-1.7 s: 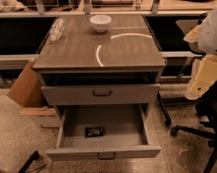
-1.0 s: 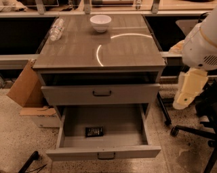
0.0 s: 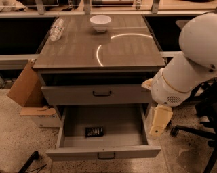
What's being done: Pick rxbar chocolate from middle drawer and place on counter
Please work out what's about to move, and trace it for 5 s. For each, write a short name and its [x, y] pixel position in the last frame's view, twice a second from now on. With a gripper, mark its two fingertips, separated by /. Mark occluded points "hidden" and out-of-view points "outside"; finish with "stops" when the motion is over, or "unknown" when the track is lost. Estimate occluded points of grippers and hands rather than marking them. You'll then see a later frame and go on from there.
black rxbar chocolate bar: [94, 132] [94, 132] [94, 132] [94, 132] [94, 132] [94, 133] [94, 134] [93, 131] [91, 131] [89, 130] [89, 130]
gray drawer with black handle: [101, 91] [101, 91] [101, 91] [101, 91] [101, 91] [101, 91] [101, 91] [100, 89] [97, 89] [95, 89] [95, 88]
robot gripper with yellow fingers: [154, 135]/[142, 85] [142, 142]/[136, 94] [130, 146]/[128, 101] [124, 147]/[124, 104] [119, 144]/[120, 105] [115, 138]/[118, 105] [112, 131]/[115, 105] [109, 130]/[113, 106] [101, 133]/[106, 109] [95, 134]/[101, 112] [96, 134]/[101, 112]

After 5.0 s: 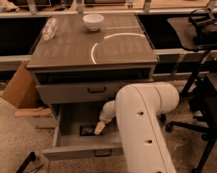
robot gripper with yellow fingers: [96, 134]/[101, 112] [96, 134]/[101, 112] [96, 134]/[101, 112] [96, 134]/[100, 114] [96, 133]/[100, 117] [97, 130]/[99, 120] [100, 131]/[102, 117] [101, 134]/[107, 109] [102, 136]/[109, 106] [101, 137]/[109, 105] [101, 138]/[107, 105]

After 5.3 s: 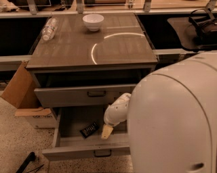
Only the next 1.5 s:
robot gripper with yellow fingers: [103, 139]/[109, 105] [107, 140]/[111, 104] [111, 145]/[113, 104] [113, 144]/[115, 103]

